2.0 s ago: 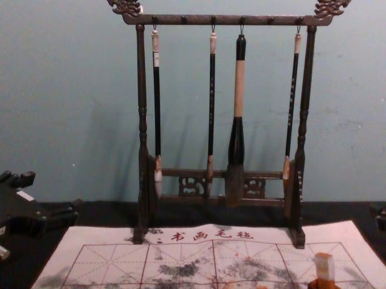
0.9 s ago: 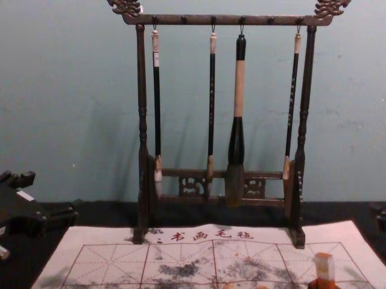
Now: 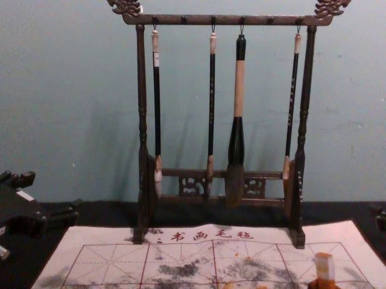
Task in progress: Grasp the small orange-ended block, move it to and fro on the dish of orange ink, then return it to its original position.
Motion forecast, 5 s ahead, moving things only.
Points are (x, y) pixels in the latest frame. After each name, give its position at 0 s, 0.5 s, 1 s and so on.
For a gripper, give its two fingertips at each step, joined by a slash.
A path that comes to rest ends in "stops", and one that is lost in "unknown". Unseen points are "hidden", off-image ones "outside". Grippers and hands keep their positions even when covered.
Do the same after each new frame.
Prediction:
robot's right gripper: (375, 208)/outside (375, 208)/outside (367, 194)/outside (328, 240)/(363, 219) (309, 266)/(344, 247) (300, 271)/(335, 252) (295, 274)/(329, 255) (295, 273)/(330, 255) (296, 273)/(330, 255) (300, 270)/(324, 257) (310, 265)/(318, 261)

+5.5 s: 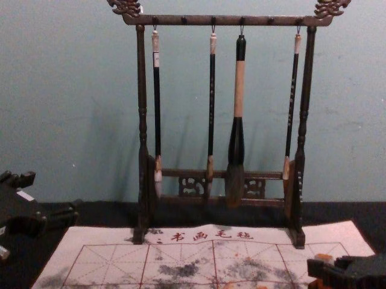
small orange-ended block: (325, 281) (325, 279) (325, 278) (321, 261) (316, 240) (296, 246) (266, 270) (243, 288) (257, 283) (271, 278) (268, 287)
robot's right gripper: (314, 265)/(318, 262) (314, 265)/(318, 262) (314, 262)/(318, 260) (312, 253)/(316, 251) (311, 222)/(315, 220) (272, 225)/(276, 222) (241, 269)/(245, 266) (228, 281)/(232, 277) (236, 267)/(240, 263) (258, 260)/(262, 256) (256, 275)/(259, 271)

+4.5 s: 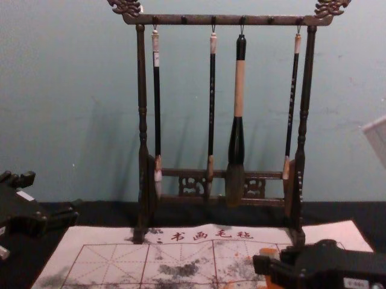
small orange-ended block: (271, 278) (268, 287) (255, 281) (258, 273) (281, 273) (283, 282) (262, 288) (266, 283) (271, 279) (268, 280) (262, 286)
robot's right gripper: (258, 260)/(262, 256) (256, 275)/(259, 271) (243, 267)/(246, 263) (245, 254)/(249, 251) (268, 254)/(272, 250) (270, 267)/(274, 263) (249, 277)/(253, 273) (240, 273)/(244, 269) (251, 260)/(254, 256) (267, 265)/(270, 262) (253, 277)/(257, 273)

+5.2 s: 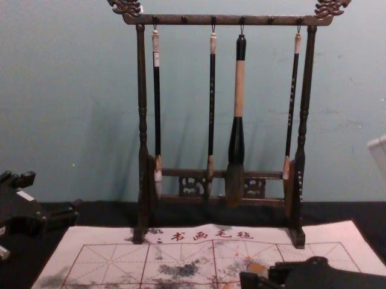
small orange-ended block: (259, 288) (261, 281) (280, 277) (273, 281) (277, 263) (305, 246) (325, 254) (335, 263) (328, 273) (322, 283) (324, 282)
robot's right gripper: (246, 277)/(250, 273) (250, 265)/(254, 261) (268, 259)/(272, 256) (259, 274)/(263, 270) (261, 243)/(265, 240) (309, 212)/(313, 210) (332, 223)/(337, 220) (322, 243)/(326, 241) (316, 261)/(320, 258) (313, 268)/(317, 265) (313, 267)/(318, 263)

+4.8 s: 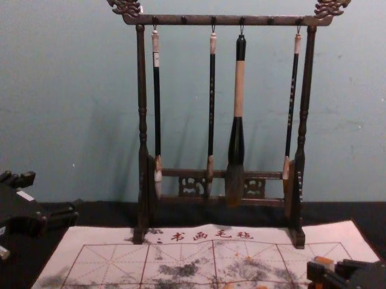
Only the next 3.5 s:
robot's right gripper: (314, 267)/(317, 264) (307, 269)/(320, 260) (297, 274)/(327, 254) (295, 272)/(330, 248) (338, 193)/(385, 178) (381, 262)/outside (385, 271)/outside (384, 271)/outside

